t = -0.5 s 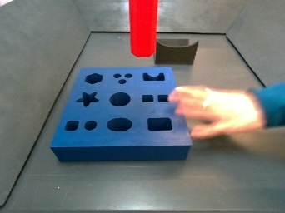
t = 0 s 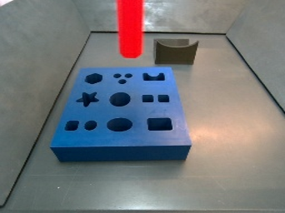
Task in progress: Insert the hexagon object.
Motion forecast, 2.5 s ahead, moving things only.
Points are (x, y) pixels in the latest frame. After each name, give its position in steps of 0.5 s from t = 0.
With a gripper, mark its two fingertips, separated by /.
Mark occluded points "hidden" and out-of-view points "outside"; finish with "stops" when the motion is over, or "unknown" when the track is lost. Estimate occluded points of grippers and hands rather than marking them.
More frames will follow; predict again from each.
red hexagonal peg: (130, 22) (103, 28) (81, 35) (83, 45) (87, 55) (89, 65)
robot gripper: outside outside (68, 17)/(91, 22) (69, 28)/(91, 32) (75, 40)/(96, 44) (77, 51)/(97, 55)

